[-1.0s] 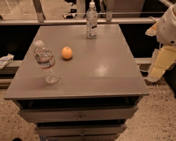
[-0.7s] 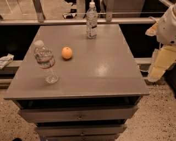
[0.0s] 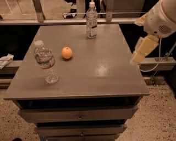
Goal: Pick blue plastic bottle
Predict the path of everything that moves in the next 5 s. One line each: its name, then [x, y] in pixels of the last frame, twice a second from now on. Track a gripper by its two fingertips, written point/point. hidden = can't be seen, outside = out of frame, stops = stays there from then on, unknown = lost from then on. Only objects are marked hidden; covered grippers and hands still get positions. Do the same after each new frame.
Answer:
clear plastic bottle with blue and white label: [92, 21] [92, 21] [92, 21] [92, 21] [92, 21] [92, 21] [92, 21] [92, 21] [92, 21] [91, 18] [89, 14]
robot gripper with yellow fingers: [133, 64]/[131, 61] [118, 50]/[116, 48] [110, 43]/[108, 40] [102, 39]/[100, 36] [95, 34]/[93, 31] [88, 30]/[86, 27] [84, 27]/[83, 24] [82, 26]/[81, 24] [84, 24]/[87, 21] [84, 19]/[86, 16] [84, 14]/[86, 12]

